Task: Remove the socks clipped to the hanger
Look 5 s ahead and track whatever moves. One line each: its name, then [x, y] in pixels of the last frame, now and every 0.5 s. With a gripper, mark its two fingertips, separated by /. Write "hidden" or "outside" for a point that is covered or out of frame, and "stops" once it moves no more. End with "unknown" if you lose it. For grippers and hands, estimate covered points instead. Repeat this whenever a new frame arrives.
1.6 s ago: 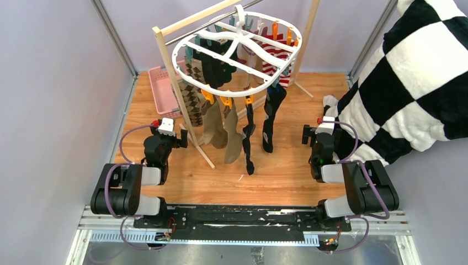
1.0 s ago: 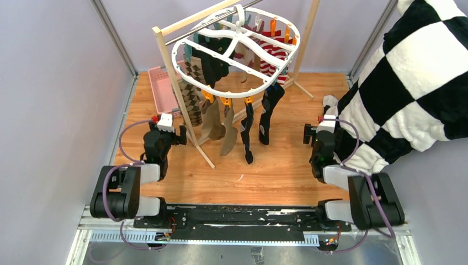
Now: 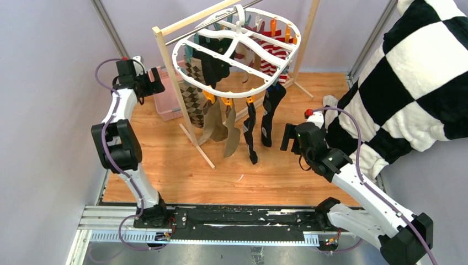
pink plastic basket: [170, 91] [170, 91] [166, 93] [155, 102] [150, 127] [154, 152] [154, 149] [152, 144] [147, 130] [144, 122] [144, 122]
black sock with blue patches: [249, 132] [251, 135] [250, 135] [248, 134] [251, 135] [249, 133] [250, 134] [250, 135] [247, 133] [248, 129] [239, 122]
left gripper: [154, 68]/[163, 89] [152, 88]/[158, 97] [147, 102]/[151, 103] [135, 110]/[139, 110] [128, 128]/[131, 129] [132, 143]/[136, 145] [131, 137]/[134, 139] [128, 130]/[131, 132] [122, 119]/[125, 121] [122, 109]/[126, 111] [123, 109]/[126, 111]
right gripper: [283, 149]/[295, 152] [283, 152]/[295, 155] [283, 154]/[294, 156] [281, 150]/[294, 152] [274, 145]/[288, 146] [267, 145]/[284, 145] [266, 148]/[283, 147] [266, 151]/[282, 149] [253, 161]/[268, 167] [231, 176]/[242, 196] [205, 162]/[218, 179]

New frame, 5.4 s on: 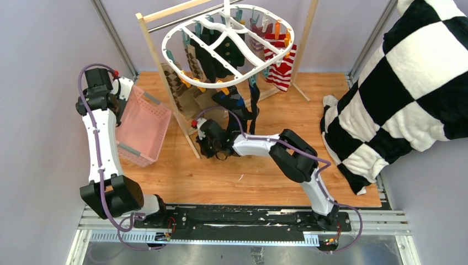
pink plastic basket: [141, 124] [135, 132] [135, 138] [142, 140] [166, 157] [186, 157] [200, 164] [228, 163] [246, 161] stops
white round clip hanger: [227, 46] [223, 39] [218, 33] [216, 29] stops
wooden hanging rack: [230, 66] [228, 61] [225, 54] [225, 50] stops
black sock with blue patches: [234, 112] [233, 103] [233, 93] [234, 87] [264, 92] [271, 94] [245, 71] [256, 80] [251, 82] [251, 80] [255, 84]
black sock with blue patches: [253, 107] [248, 100] [246, 90] [254, 84] [274, 86] [271, 79] [259, 67] [263, 78] [258, 75] [257, 73] [259, 77]
left gripper: [121, 109]/[124, 111] [119, 112]/[123, 113] [121, 116]/[124, 117] [125, 118]/[128, 120] [150, 132]/[152, 135] [164, 132]/[167, 136] [170, 138]/[181, 136] [165, 132]/[178, 114] [166, 127]/[177, 102] [168, 126]/[177, 99] [171, 125]/[175, 96]
right gripper: [198, 141]/[207, 157] [193, 111]/[194, 128] [194, 98]/[190, 115] [204, 91]/[197, 110] [221, 118]/[212, 138] [232, 143]/[227, 163] [236, 150]/[236, 166] [262, 154]/[265, 158] [277, 154]/[283, 155] [271, 131]/[279, 136] [263, 92]/[270, 104]

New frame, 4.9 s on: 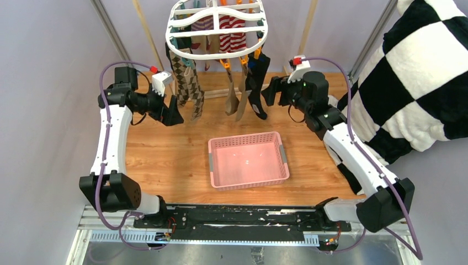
black sock with blue patches: [255, 84] [252, 83] [257, 84] [244, 108] [232, 108] [217, 110] [211, 109] [204, 105] [199, 107] [196, 107] [195, 107]
black sock with blue patches: [259, 77] [256, 75] [262, 79] [256, 81] [252, 86] [249, 86] [250, 91] [248, 88] [238, 98] [236, 97] [235, 94]
left gripper: [170, 125]/[175, 97] [173, 124]/[173, 94] [178, 121]/[173, 91] [201, 116]/[192, 95] [206, 121]/[200, 102] [208, 130]/[204, 115] [204, 128]/[202, 120] [197, 126]/[196, 122] [191, 125]/[190, 120] [188, 126]/[188, 122] [186, 129]/[186, 124]
right gripper: [263, 93]/[270, 105] [260, 85]/[268, 97] [251, 84]/[257, 97] [241, 100]/[244, 105] [225, 107]/[227, 110] [210, 99]/[211, 103] [205, 98]/[208, 104] [210, 89]/[228, 102] [203, 69]/[220, 83] [198, 65]/[213, 79] [193, 62]/[207, 77]

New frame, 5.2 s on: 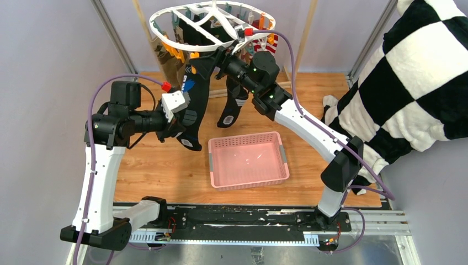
black sock with blue patches: [234, 93] [239, 91] [243, 89] [246, 88] [241, 86] [236, 85] [224, 89] [242, 89] [234, 89] stops
right gripper: [191, 60]/[204, 75] [190, 65]/[203, 80] [188, 70]/[202, 85] [187, 74]/[201, 88] [183, 67]/[198, 83] [180, 61]/[194, 77] [180, 61]/[194, 77] [186, 64]/[200, 81] [185, 59]/[199, 77] stops

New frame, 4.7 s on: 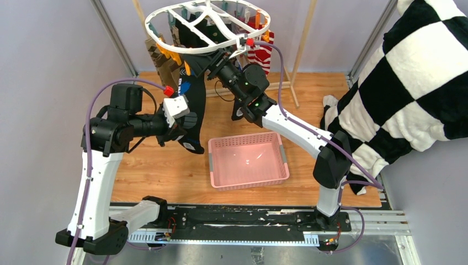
black sock with blue patches: [192, 112] [192, 112] [191, 112] [189, 117] [188, 119] [185, 122] [182, 133] [182, 144] [188, 145] [187, 149] [208, 153]
black sock with blue patches: [238, 88] [228, 93] [235, 87] [232, 95] [232, 88] [232, 93] [232, 90] [233, 89] [230, 89] [235, 86] [234, 87]
left gripper: [186, 134]/[186, 130] [186, 134]/[186, 130] [184, 135]/[184, 131] [183, 142]/[183, 137] [179, 141]/[179, 136] [176, 144]/[176, 139] [176, 144]/[176, 139] [177, 144]/[177, 140] [182, 142]/[182, 138] [180, 145]/[183, 137] [170, 160]/[188, 132]
right gripper: [182, 55]/[196, 75] [184, 59]/[196, 76] [185, 57]/[197, 74] [186, 62]/[197, 76] [189, 66]/[202, 80] [195, 74]/[214, 89] [188, 75]/[206, 92] [207, 98]/[196, 116] [199, 126]/[196, 152] [190, 136]/[191, 145] [214, 145]/[215, 148]

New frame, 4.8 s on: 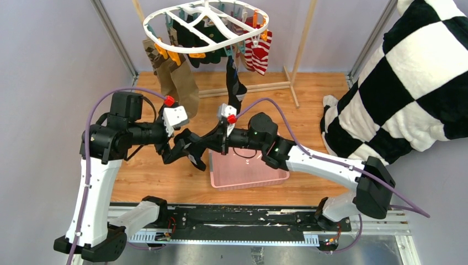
black sock with blue patches: [193, 149] [233, 159] [251, 161] stops
black sock with blue patches: [234, 86] [233, 87] [232, 90] [232, 89] [235, 85] [235, 85] [230, 88] [224, 92] [216, 101] [209, 104] [210, 102]
left gripper: [170, 163]/[188, 132] [171, 157]/[187, 132] [173, 154]/[188, 130] [173, 149]/[186, 124] [171, 146]/[183, 119] [172, 147]/[182, 120] [172, 147]/[182, 120] [173, 147]/[183, 121] [180, 134]/[184, 107] [194, 126]/[191, 100] [199, 114]/[197, 106]
right gripper: [195, 141]/[196, 144] [243, 151]/[245, 155] [262, 145]/[266, 154] [240, 121]/[245, 135] [217, 92]/[234, 98] [219, 81]/[240, 81] [220, 86]/[232, 88] [221, 91]/[224, 94] [215, 103]/[216, 107] [208, 107]/[209, 111] [204, 108]/[205, 112]

